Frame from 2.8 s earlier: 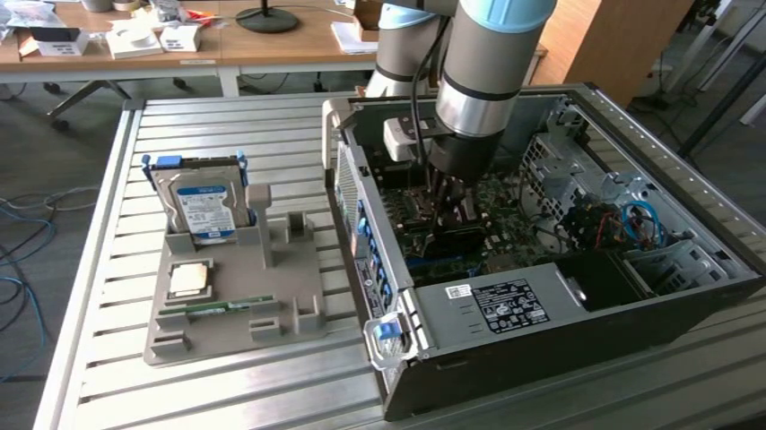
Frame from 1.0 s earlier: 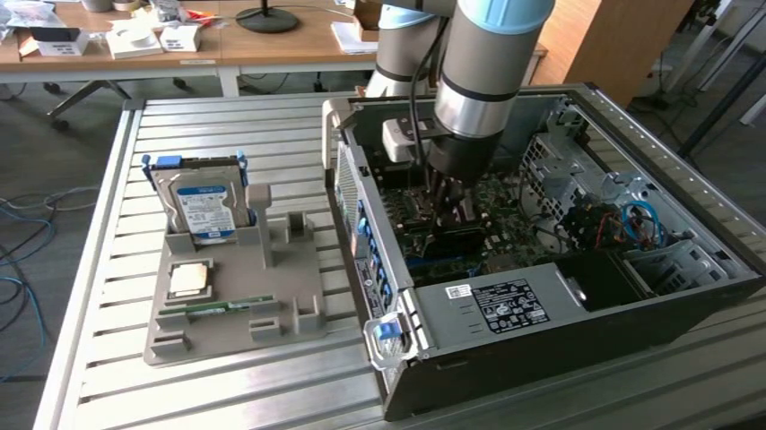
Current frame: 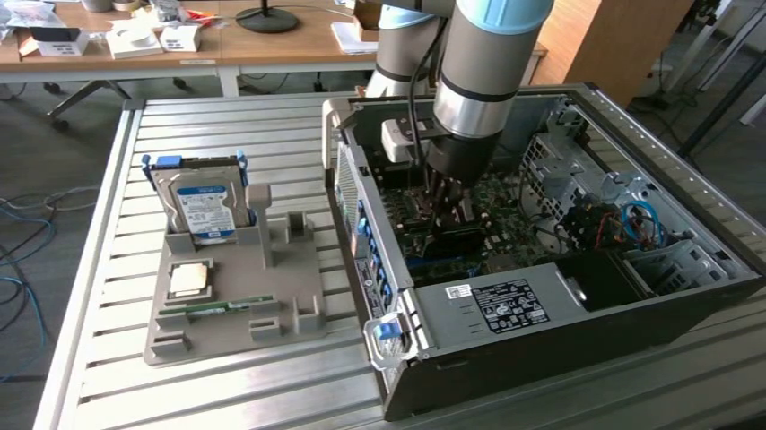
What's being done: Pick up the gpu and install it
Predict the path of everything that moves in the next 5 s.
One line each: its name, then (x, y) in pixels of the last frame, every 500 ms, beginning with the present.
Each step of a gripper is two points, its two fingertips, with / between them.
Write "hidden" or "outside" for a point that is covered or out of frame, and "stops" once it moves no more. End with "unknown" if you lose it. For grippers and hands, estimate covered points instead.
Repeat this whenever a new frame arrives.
gripper: (437, 228)/(437, 229) (437, 229)/(437, 229) (437, 229)/(437, 229) (436, 229)/(436, 230) (436, 228)/(437, 229) (438, 223)/(438, 224) (440, 218)/(440, 218) (442, 211)/(442, 212) (444, 205)/(444, 205) (445, 201)/(445, 201) (449, 200)/(449, 200)

